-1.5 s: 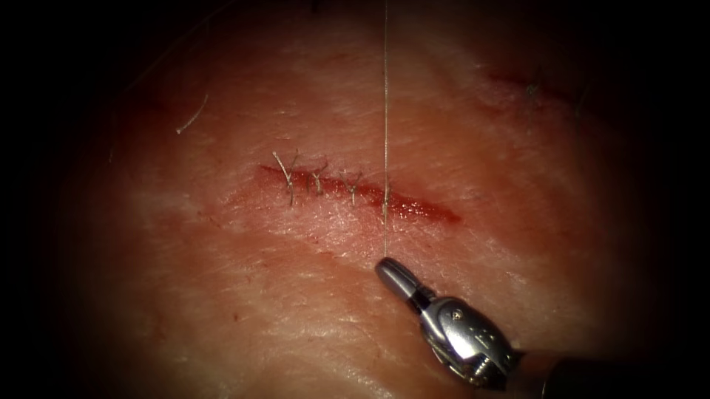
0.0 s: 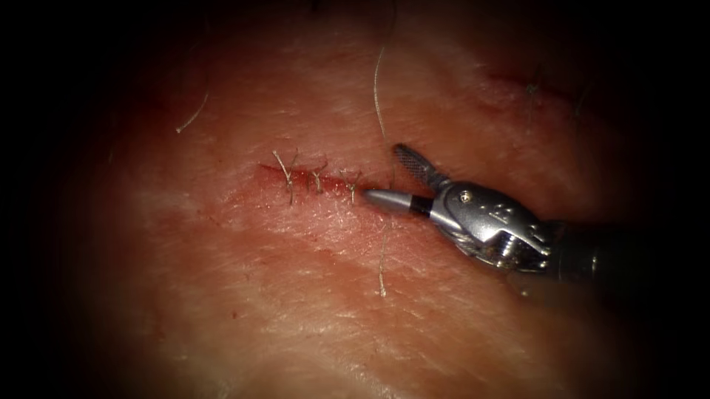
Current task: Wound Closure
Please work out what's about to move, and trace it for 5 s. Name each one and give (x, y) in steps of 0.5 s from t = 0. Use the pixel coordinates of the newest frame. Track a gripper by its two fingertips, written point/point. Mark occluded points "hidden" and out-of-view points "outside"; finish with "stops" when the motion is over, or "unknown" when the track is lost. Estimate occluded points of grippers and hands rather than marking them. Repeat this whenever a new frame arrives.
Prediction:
curved suture needle: hidden hidden hidden hidden (290, 4) (277, 58) (261, 107) (230, 149) (216, 165) stops
long suture thread: (379, 67) (384, 67) (387, 64) (401, 50) (429, 27) (398, 79) (388, 98) (251, 86) (183, 80) stops
left gripper: outside outside outside outside outside (383, 32)/(385, 72) (365, 34)/(365, 130) (391, 187)/(372, 268) (393, 249)/(367, 309) (395, 254)/(371, 305) (402, 261)/(391, 281)
right gripper: (365, 195)/(395, 146) (349, 177)/(381, 132) (328, 172)/(358, 131) (364, 188)/(395, 144) (434, 213)/(464, 166) (453, 228)/(483, 182) (451, 240)/(482, 194) (455, 250)/(485, 203) (455, 257)/(486, 209) stops

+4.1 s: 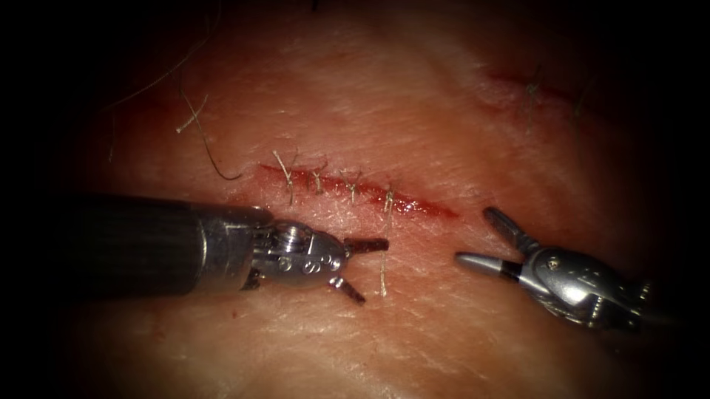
short suture tail: (383, 263) (387, 263) (392, 263) (383, 243) (387, 215) (383, 217) (379, 218) (376, 221) (376, 224) (363, 228) (357, 230)
left gripper: (388, 244)/(364, 301) (397, 257)/(373, 306) (404, 262)/(396, 275) (393, 244)/(390, 254) (393, 207)/(390, 218) (389, 209)/(386, 220) (386, 212)/(383, 222) (383, 214)/(379, 224) (383, 218)/(379, 227) (369, 222)/(365, 232) (361, 225)/(357, 234)
right gripper: (455, 258)/(486, 209) (454, 258)/(486, 209) (451, 258)/(483, 211) (433, 254)/(462, 204) (379, 249)/(400, 191) (352, 228)/(371, 174) (332, 213)/(349, 160) (327, 213)/(345, 158) (324, 203)/(330, 186) (336, 223)/(354, 169) (346, 225)/(366, 173)

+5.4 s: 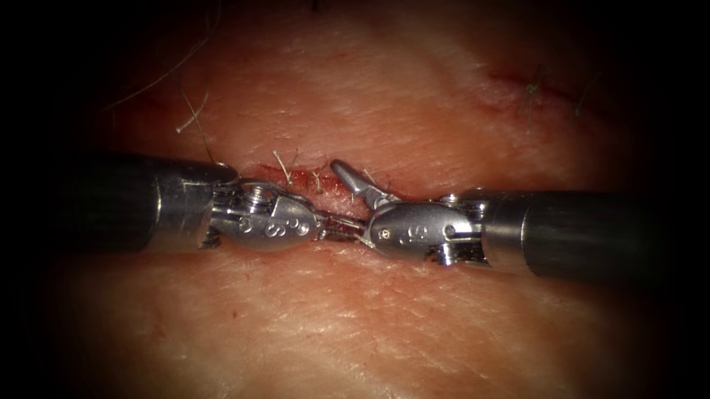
short suture tail: (355, 232) (353, 237) (344, 238) (265, 257) (209, 249) (163, 233) (135, 224) stops
left gripper: (362, 227)/(358, 237) (359, 232)/(356, 241) (353, 233)/(349, 242) (277, 250)/(274, 260) (216, 227)/(216, 261) (163, 194)/(166, 257) (134, 160)/(139, 236) (142, 124)/(150, 190) (149, 88)/(160, 143) (166, 76)/(174, 132) (177, 74)/(185, 135)
right gripper: (313, 216)/(333, 163) (305, 206)/(315, 180) (319, 224)/(337, 178) (368, 258)/(389, 205) (381, 265)/(402, 213) (383, 266)/(404, 214) (383, 266)/(405, 214) (383, 267)/(404, 215) (382, 268)/(404, 216) stops

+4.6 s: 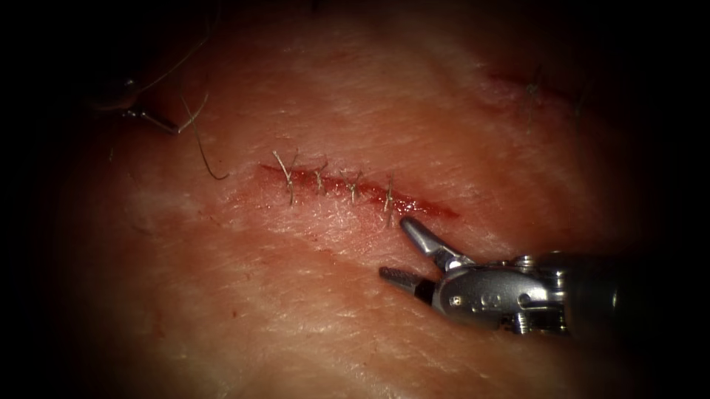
curved suture needle: (207, 165) (207, 165) (207, 158) (207, 151) (207, 140) (210, 111) (213, 84) stops
long suture thread: (181, 78) (181, 78) (180, 78) (180, 79) (182, 81) (191, 86) (194, 89) hidden (137, 95) (132, 98) (127, 100)
left gripper: (170, 75)/(177, 132) (179, 74)/(186, 135) (180, 80)/(185, 121) (182, 85)/(183, 107) (186, 91)/(185, 96) (203, 95)/(201, 100) (266, 96)/(264, 102) (308, 68)/(310, 106) (231, 33)/(239, 113) (199, 48)/(206, 115) (166, 62)/(174, 116)
right gripper: (379, 272)/(402, 219) (379, 273)/(402, 221) (376, 273)/(398, 221) (373, 273)/(395, 221) (371, 274)/(393, 222) (371, 276)/(394, 222) (372, 278)/(394, 224) (371, 280)/(394, 227) (368, 281)/(391, 228) (364, 281)/(388, 229) (361, 282)/(384, 230)

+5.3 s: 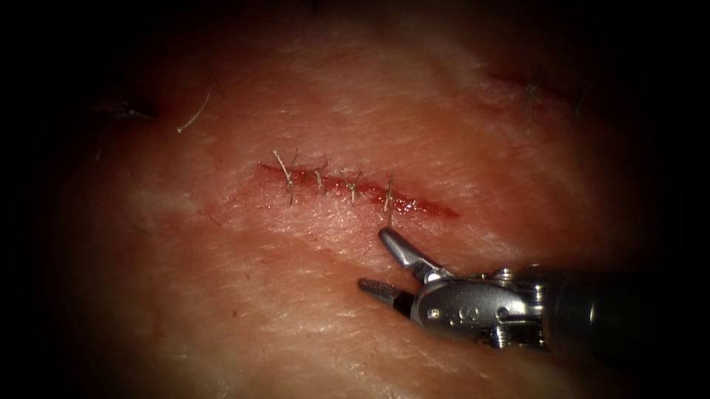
long suture thread: (124, 102) (119, 106) (114, 111) (109, 115) (186, 111) (264, 107) (342, 103) (331, 75) (319, 47) (303, 44) (282, 58)
left gripper: (146, 71)/(154, 116) (141, 79)/(148, 125) (136, 86)/(142, 133) (131, 94)/(136, 141) (208, 98)/(211, 131) (285, 102)/(286, 122) (363, 105)/(361, 112) (350, 78)/(349, 84) (338, 51)/(337, 57) (302, 37)/(306, 63) (250, 33)/(262, 93)
right gripper: (358, 283)/(382, 231) (358, 283)/(381, 231) (358, 284)/(381, 232) (357, 285)/(380, 233) (356, 285)/(379, 233) (356, 286)/(378, 233) (355, 286)/(377, 234) (350, 289)/(373, 237) (345, 291)/(369, 239) stops

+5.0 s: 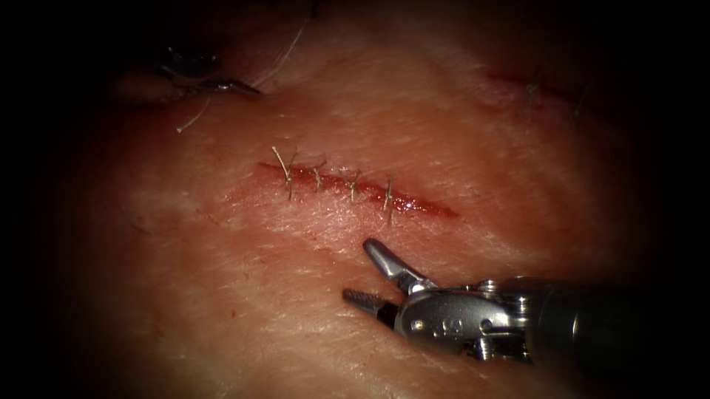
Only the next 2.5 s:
left gripper: (250, 33)/(262, 93) (194, 39)/(202, 102) (139, 76)/(148, 140) (124, 105)/(140, 178) (237, 141)/(254, 229) (267, 160)/(277, 248)
right gripper: (343, 293)/(366, 242) (337, 297)/(359, 245) (338, 299)/(361, 247) (350, 296)/(373, 240) (385, 269)/(402, 204) (408, 251)/(422, 185)

